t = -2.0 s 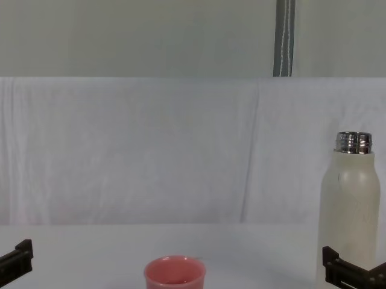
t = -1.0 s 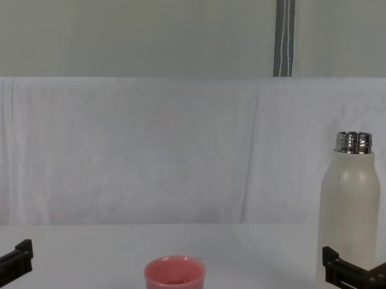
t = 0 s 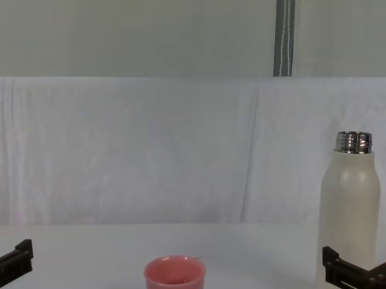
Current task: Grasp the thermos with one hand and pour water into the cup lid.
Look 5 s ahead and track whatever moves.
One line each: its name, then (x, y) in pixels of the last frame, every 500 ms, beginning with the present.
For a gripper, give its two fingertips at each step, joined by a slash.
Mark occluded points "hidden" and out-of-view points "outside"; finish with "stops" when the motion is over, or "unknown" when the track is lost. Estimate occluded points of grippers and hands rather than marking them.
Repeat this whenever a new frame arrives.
cream thermos bottle: (349, 223) (349, 223) (349, 223) (349, 223) (349, 223) (349, 223) (349, 223) (348, 223) (346, 222) (344, 221) (341, 221)
robot's right gripper: (325, 247)/outside (341, 247)/outside (335, 246)/outside (339, 247)/outside (342, 245)/outside (335, 239)/outside (328, 230)/(382, 227) (326, 223)/(379, 221) (320, 221)/(371, 218) (310, 218)/(360, 215) (307, 218)/(357, 214)

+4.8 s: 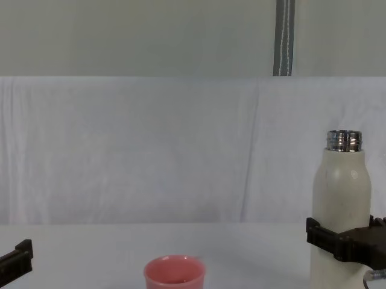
cream thermos bottle: (341, 221) (341, 221) (339, 215) (337, 202) (326, 178) (303, 172) (279, 190) (265, 219) (264, 235) (268, 235) (272, 236)
robot's right gripper: (307, 218)/(357, 214) (308, 218)/(357, 215) (308, 218)/(356, 214) (307, 199)/(355, 190) (296, 181)/(341, 156) (269, 176)/(309, 139) (252, 208)/(285, 162) (242, 242)/(265, 189) (249, 260)/(265, 203) (256, 261)/(267, 203) (263, 261)/(271, 203)

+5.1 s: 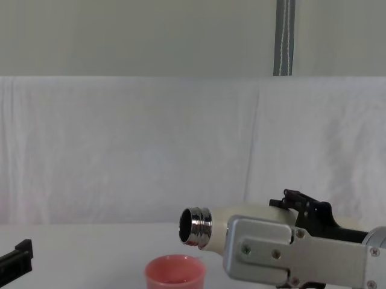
cream thermos bottle: (273, 237) (275, 234) (273, 236) (275, 232) (276, 225) (276, 220) (276, 219) (275, 217) (274, 216) (274, 213) (275, 211)
robot's right gripper: (264, 262)/(272, 204) (267, 260)/(273, 202) (268, 260)/(271, 202) (269, 256)/(271, 198) (271, 248)/(272, 191) (271, 243)/(271, 186) (271, 242)/(270, 185) (270, 240)/(269, 183) (270, 238)/(268, 181) (270, 237)/(269, 180) (272, 235)/(270, 178)

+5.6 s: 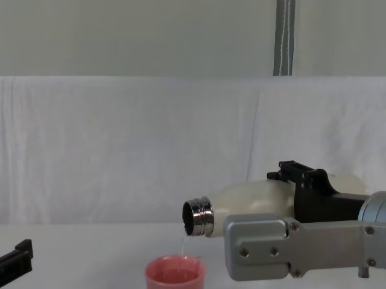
cream thermos bottle: (276, 209) (275, 208) (275, 208) (275, 206) (274, 203) (274, 199) (280, 190) (297, 175) (321, 174) (346, 188) (370, 202)
robot's right gripper: (272, 233)/(270, 176) (271, 232)/(269, 175) (270, 232)/(268, 175) (271, 230)/(270, 173) (263, 230)/(270, 173) (261, 228)/(273, 171) (262, 212)/(284, 158) (270, 191)/(306, 146) (292, 181)/(338, 151) (322, 181)/(371, 169) (339, 200)/outside

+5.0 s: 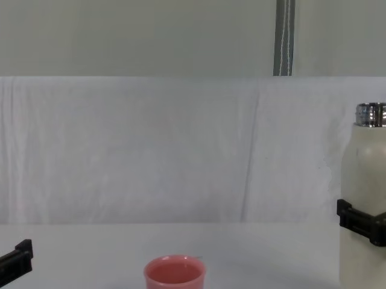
cream thermos bottle: (370, 202) (372, 209) (373, 216) (374, 223) (374, 224) stops
robot's right gripper: (339, 200)/outside (341, 215)/outside (341, 220)/outside (342, 221)/outside (341, 221)/outside (341, 221)/outside (340, 221)/outside (342, 220)/outside (344, 220)/outside (340, 221)/outside (341, 224)/outside

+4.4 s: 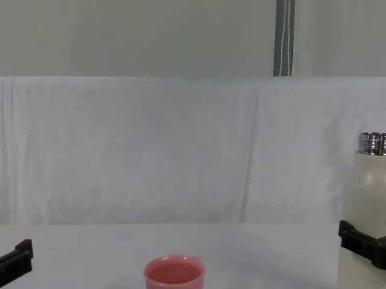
robot's right gripper: (340, 221)/outside (341, 224)/outside (344, 225)/outside (350, 225)/outside (368, 231)/outside (362, 247)/outside (338, 263)/outside (314, 272)/(372, 263) (310, 275)/(367, 265) stops

